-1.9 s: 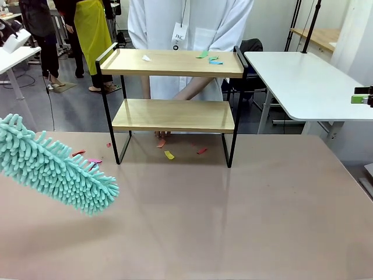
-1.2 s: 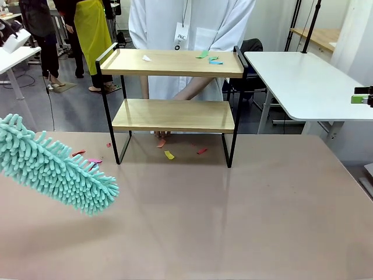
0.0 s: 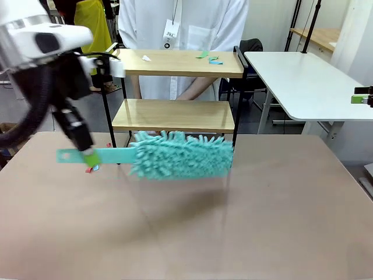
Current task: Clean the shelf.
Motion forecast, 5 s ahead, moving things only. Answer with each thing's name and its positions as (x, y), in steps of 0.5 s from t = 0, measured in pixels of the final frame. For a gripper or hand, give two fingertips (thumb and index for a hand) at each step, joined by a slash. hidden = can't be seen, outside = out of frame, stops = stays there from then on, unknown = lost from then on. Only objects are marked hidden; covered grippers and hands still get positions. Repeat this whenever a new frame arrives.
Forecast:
teal microfiber duster: (157, 156) (174, 156) (181, 156) (191, 157) (202, 157) (207, 155) (210, 153) (213, 154) (214, 156) (212, 157) (198, 159)
hand on the left: (159, 128)/(155, 134) (149, 127)/(146, 133) outside outside outside outside outside outside outside outside outside
hand on the right: (163, 125)/(161, 133) (198, 126)/(200, 133) (204, 127)/(207, 132) (204, 127)/(207, 132) outside outside outside outside outside outside outside
robot's left gripper: (87, 164)/(86, 161) (130, 168)/(127, 166) (140, 170)/(136, 168) (166, 176)/(161, 175) (194, 175)/(189, 174) (203, 175)/(198, 175) (211, 173)/(207, 173) (217, 176)/(213, 176) (222, 184)/(218, 184) (220, 186)/(216, 186) (203, 192)/(199, 192)

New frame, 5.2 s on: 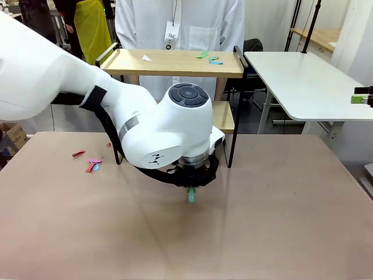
teal microfiber duster: (192, 159) (169, 160) (146, 158) (139, 156) (143, 155) (149, 152) (156, 154) (143, 161) (115, 168) (86, 170) (75, 156)
robot's left gripper: (194, 190)/(189, 190) (164, 193)/(160, 193) (128, 189)/(123, 189) (120, 187)/(116, 187) (127, 182)/(123, 182) (128, 179)/(124, 178) (135, 179)/(132, 178) (123, 182)/(120, 181) (103, 187)/(102, 185) (15, 171)/(15, 168) outside

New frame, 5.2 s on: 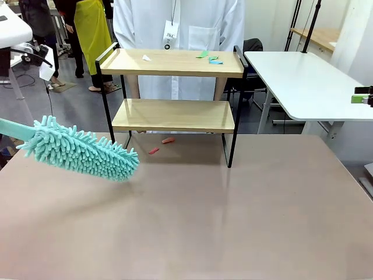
teal microfiber duster: (71, 150) (69, 150) (70, 151) (70, 151) (70, 151) (70, 151) (74, 150) (79, 150) (109, 118) (152, 47) (192, 12)
hand on the right: outside outside outside (190, 82)/(198, 88) (168, 50)/(164, 51) (162, 49)/(155, 52) (161, 51)/(155, 54) (161, 51)/(155, 54) (161, 51)/(155, 54) outside (196, 43)/(199, 48)
robot's left gripper: outside outside outside outside outside outside outside outside (21, 113)/(22, 110) (72, 48)/(71, 48) outside

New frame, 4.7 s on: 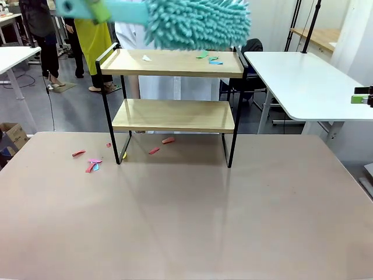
teal microfiber duster: (169, 19) (207, 7) (212, 10) (223, 20) (231, 41) (228, 55) (202, 51) (157, 50) (108, 50) (106, 32) (103, 15)
hand on the right: outside (196, 43)/(199, 48) (204, 127)/(207, 132) stops
robot's left gripper: (106, 21)/(103, 22) outside (196, 5)/(189, 6) (227, 30)/(220, 31) (239, 60)/(233, 61) (236, 82)/(230, 83) (204, 72)/(198, 73) (156, 71)/(151, 71) (100, 70)/(94, 68) (73, 37)/(65, 35) (86, 41)/(79, 39)

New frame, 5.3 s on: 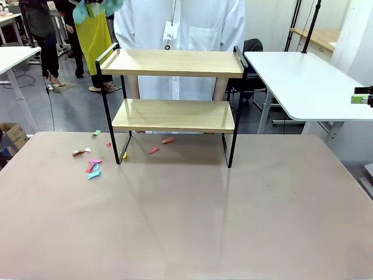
teal microfiber duster: (102, 5) (119, 20) (134, 57) (127, 118) (114, 177) (115, 177) (115, 177) (135, 172) (170, 165) (196, 159) (206, 157)
robot's left gripper: (92, 16)/(86, 14) (81, 35)/(77, 34) (53, 67)/(52, 64) (44, 107)/(46, 103) (40, 141)/(43, 137) (41, 141)/(45, 137) (41, 141)/(45, 137) (47, 141)/(50, 137) (97, 154)/(98, 150) (125, 167)/(126, 163) (137, 166)/(137, 162)
robot's right gripper: (356, 92)/(353, 98) (356, 92)/(353, 98) (356, 92)/(353, 98) (356, 92)/(353, 98) (356, 92)/(353, 98) (356, 92)/(353, 98) (356, 92)/(353, 98) (355, 88)/(352, 95) (329, 59)/(339, 62) (293, 68)/(311, 71) (281, 78)/(297, 83)

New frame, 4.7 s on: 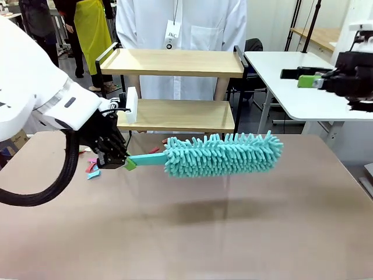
robot's left gripper: (134, 167)/(134, 163) (136, 166)/(137, 163) (136, 167)/(137, 163) (136, 167)/(137, 163) (136, 167)/(136, 163) (136, 167)/(136, 163) (136, 167)/(136, 163) (135, 167)/(135, 163) (135, 167)/(135, 164) (133, 175)/(134, 155) (122, 164)/(123, 140)
robot's right gripper: (282, 75)/(298, 80) (282, 80)/(298, 85) (295, 109)/(307, 121) (288, 124)/(300, 138) (276, 139)/(288, 153) (263, 145)/(273, 160) (247, 149)/(257, 164) (245, 155)/(247, 158) stops

